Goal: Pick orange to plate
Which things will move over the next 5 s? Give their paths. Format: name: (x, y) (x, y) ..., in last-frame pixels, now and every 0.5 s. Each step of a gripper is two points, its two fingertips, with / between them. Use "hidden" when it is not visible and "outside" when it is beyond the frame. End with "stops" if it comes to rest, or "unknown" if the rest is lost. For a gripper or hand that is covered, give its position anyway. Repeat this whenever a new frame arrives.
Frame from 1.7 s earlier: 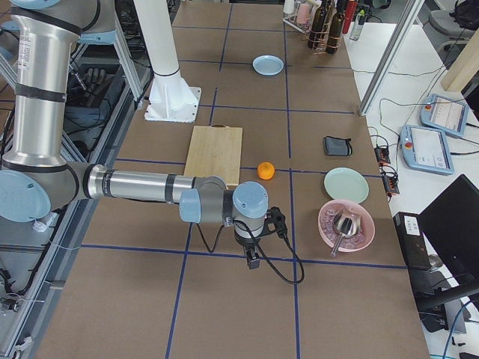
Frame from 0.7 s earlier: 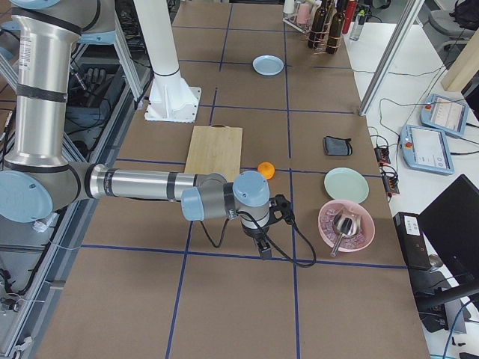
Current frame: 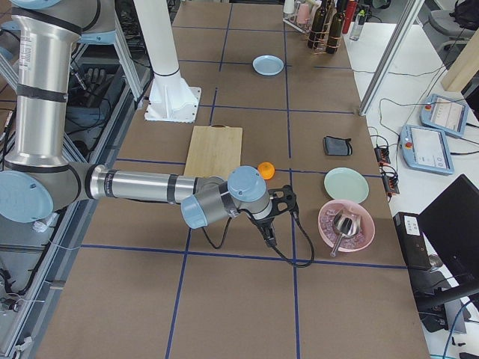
light blue plate: (268, 65) (268, 65) (268, 65) (268, 65) (269, 66) (270, 67) (272, 69) (274, 87) (274, 100) (270, 107) (269, 108)
robot's left gripper: outside outside/(282, 2) (278, 24)/(276, 29) (272, 42)/(273, 48) (271, 53)/(272, 57) (271, 56)/(271, 57) (273, 57)/(273, 57) (277, 74)/(277, 75) (270, 92)/(270, 92) (267, 90)/(268, 94) (278, 56)/(276, 64)
robot's right gripper: (266, 214)/(273, 240) (268, 211)/(276, 235) (266, 206)/(275, 230) (265, 207)/(275, 230) (265, 208)/(274, 231) (265, 208)/(274, 231) (265, 208)/(274, 231) (265, 208)/(274, 231) (265, 208)/(274, 231) (265, 208)/(274, 231) (268, 205)/(277, 228)

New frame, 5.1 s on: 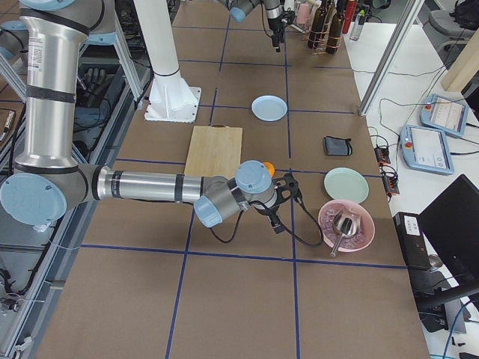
orange fruit: (266, 171) hidden hidden (266, 171) (266, 171) (266, 170) (266, 169) (269, 157) (274, 127) (272, 117) (269, 108)
robot's left gripper: (284, 41)/(280, 50) (287, 2)/(282, 10) outside outside stops
robot's right gripper: (269, 204)/(279, 226) (272, 201)/(282, 223) (278, 186)/(287, 207) (276, 165)/(283, 183) (266, 155)/(271, 171) (260, 160)/(265, 174) (260, 164)/(266, 179) (265, 157)/(270, 167) (271, 119)/(274, 128) (268, 100)/(270, 108) (266, 101)/(267, 109)

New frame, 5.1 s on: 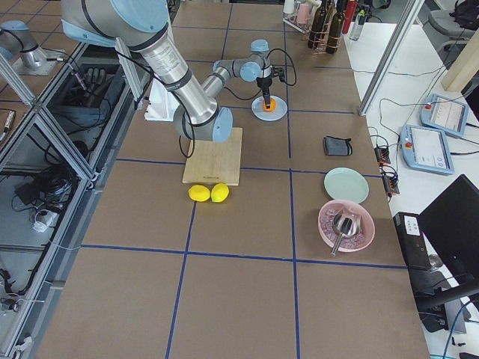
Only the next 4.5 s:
robot's right gripper: (266, 98)/(268, 108) (277, 99)/(281, 109) (292, 122)/(301, 135) (296, 165)/(309, 182) (269, 212)/(275, 235) (255, 228)/(259, 253) (252, 234)/(255, 259) (250, 235)/(253, 260) stops

